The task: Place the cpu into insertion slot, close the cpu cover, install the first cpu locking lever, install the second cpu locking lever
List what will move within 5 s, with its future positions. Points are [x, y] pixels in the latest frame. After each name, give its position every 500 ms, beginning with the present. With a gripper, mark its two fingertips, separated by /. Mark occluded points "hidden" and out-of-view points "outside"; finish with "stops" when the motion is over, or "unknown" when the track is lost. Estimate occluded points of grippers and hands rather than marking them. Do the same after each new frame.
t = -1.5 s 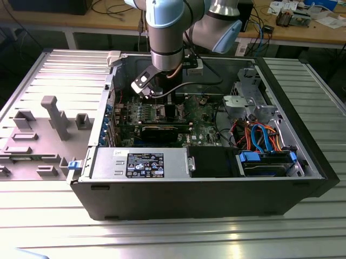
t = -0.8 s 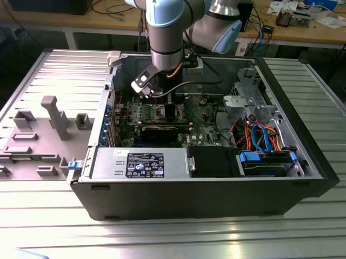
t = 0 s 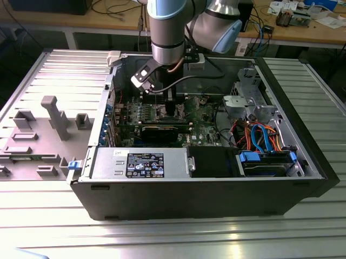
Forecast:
gripper: [170, 115]/[170, 104] [170, 111]/[170, 106] [170, 108]/[170, 108] stops

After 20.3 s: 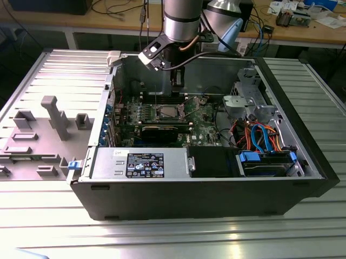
gripper: [175, 96]/[175, 96] [175, 96]/[175, 96] [176, 96]/[176, 96] [178, 96]/[178, 96] [179, 96]/[179, 96] [179, 96]/[179, 96] [180, 96]/[180, 96] [182, 96]/[182, 96] [183, 96]/[183, 96] stops

